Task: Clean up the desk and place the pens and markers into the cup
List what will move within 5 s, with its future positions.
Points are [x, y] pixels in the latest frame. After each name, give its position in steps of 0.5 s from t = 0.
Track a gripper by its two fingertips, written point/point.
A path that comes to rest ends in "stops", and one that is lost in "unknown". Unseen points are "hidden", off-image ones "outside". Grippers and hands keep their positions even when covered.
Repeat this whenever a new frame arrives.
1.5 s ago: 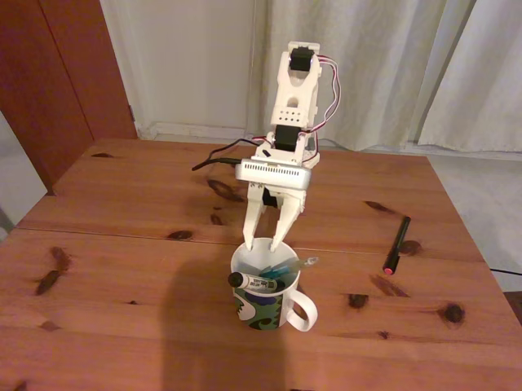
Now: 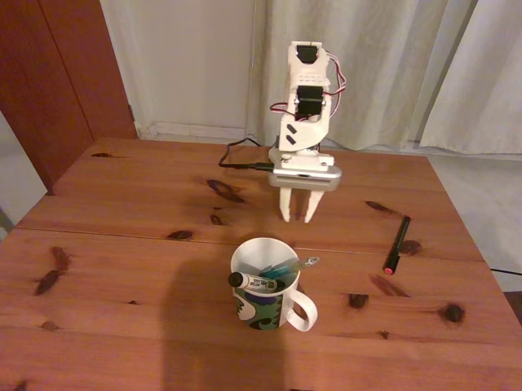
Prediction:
gripper: [303, 226]/[293, 225] [299, 226]/[293, 225] [348, 224]/[342, 224] [380, 225]/[375, 226] [373, 227]/[373, 227] [362, 229]/[362, 229] [352, 231]/[352, 231] [355, 233]/[344, 231] [382, 252]/[363, 248] [407, 248]/[387, 246] [398, 248]/[380, 245]

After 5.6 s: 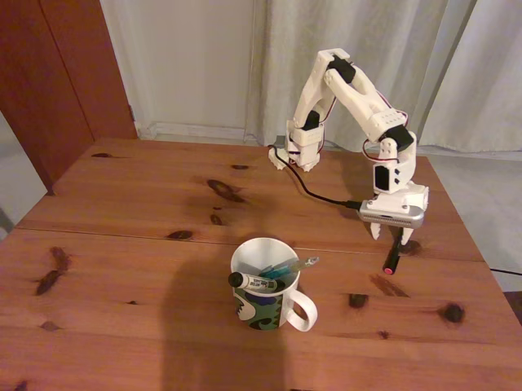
black marker with red ends: [396, 245] [396, 245] [396, 245] [396, 245] [396, 245] [396, 245] [396, 245] [392, 243] [387, 240] stops
gripper: [394, 248]/[376, 245] [398, 249]/[380, 246] [402, 252]/[383, 249] [387, 246]/[370, 243] [381, 236]/[364, 232] [387, 230]/[370, 225] [395, 226]/[377, 222] [402, 234]/[385, 229] [408, 231]/[390, 227] [401, 232]/[383, 228] [390, 241]/[372, 235]

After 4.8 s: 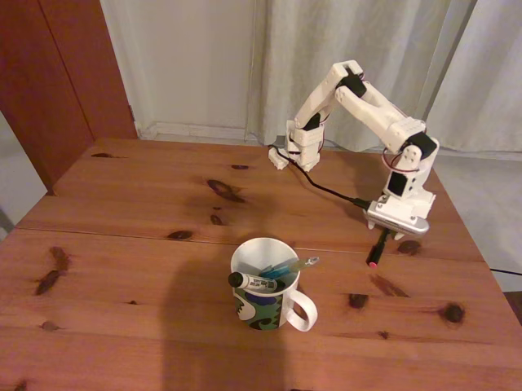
black marker with red ends: [383, 238] [385, 238] [387, 237] [392, 226] [341, 179] [264, 176] [246, 199] [241, 196] [232, 171] [223, 166] [218, 230]
gripper: [392, 241]/[375, 236] [389, 241]/[372, 235] [388, 240]/[386, 239] [399, 226]/[396, 226] [346, 187]/[343, 187] [259, 181]/[257, 182] [254, 214]/[252, 213] [247, 218]/[244, 217] [244, 192]/[240, 191] [234, 192]/[230, 192] [227, 244]/[224, 244]

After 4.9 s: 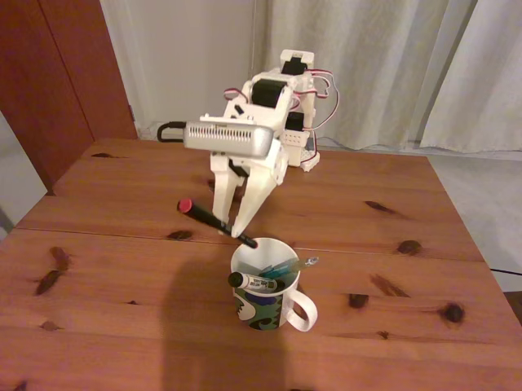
black marker with red ends: [218, 224] [221, 256] [226, 263] [231, 270] stops
gripper: [229, 239]/[225, 238] [231, 266]/[227, 265] [234, 272]/[231, 271] [234, 274]/[223, 270] [232, 243]/[220, 241] [253, 197]/[252, 197] [320, 203]/[319, 203] [312, 205]/[311, 205] [306, 198]/[306, 198] stops

